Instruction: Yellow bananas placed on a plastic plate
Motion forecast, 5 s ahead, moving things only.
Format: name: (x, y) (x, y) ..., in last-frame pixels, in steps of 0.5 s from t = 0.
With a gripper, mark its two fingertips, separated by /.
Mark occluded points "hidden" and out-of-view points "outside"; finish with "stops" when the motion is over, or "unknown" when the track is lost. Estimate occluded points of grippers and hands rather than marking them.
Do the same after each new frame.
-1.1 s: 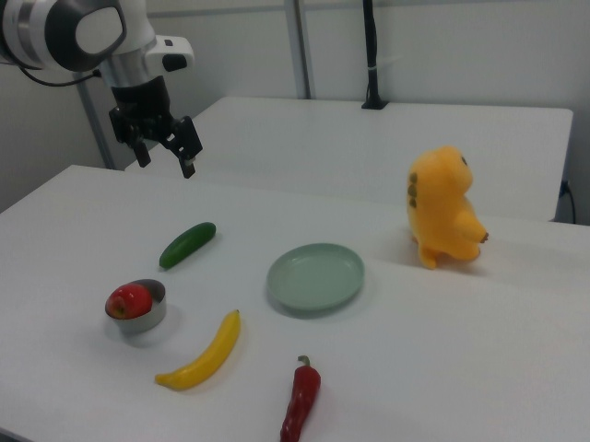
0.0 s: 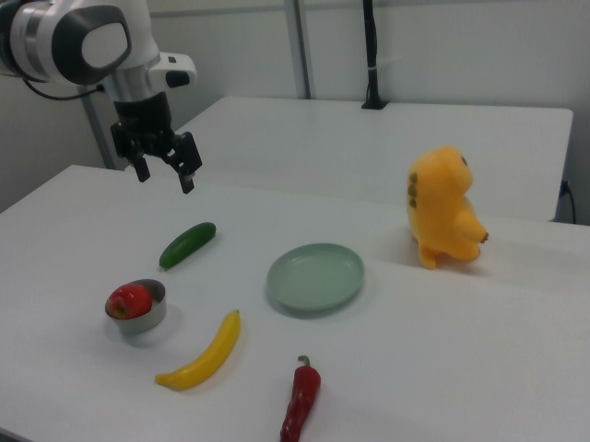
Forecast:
yellow banana: (208, 360) (208, 360) (208, 360) (208, 360) (208, 360) (209, 358) (211, 352) (236, 300) (265, 246) (293, 255) (313, 262)
gripper: (189, 192)/(149, 182) (193, 239)/(154, 230) (201, 298)/(161, 289) (223, 333)/(184, 323) (231, 352)/(192, 342) (226, 364)/(207, 360) (226, 359)/(213, 357) (246, 291)/(233, 289) (286, 246)/(273, 244) (327, 258)/(314, 255) (332, 264)/(315, 259)

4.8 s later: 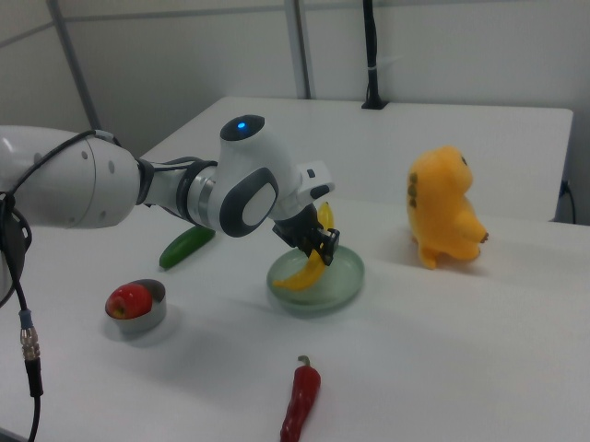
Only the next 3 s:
yellow banana: (313, 261) (315, 266) (317, 271) (320, 276) stops
gripper: (330, 263)/(317, 260) (339, 261)/(306, 253) (335, 234)/(297, 225) (292, 205)/(259, 188) (222, 191)/(194, 172) (188, 187)/(157, 173) (186, 188)/(143, 180)

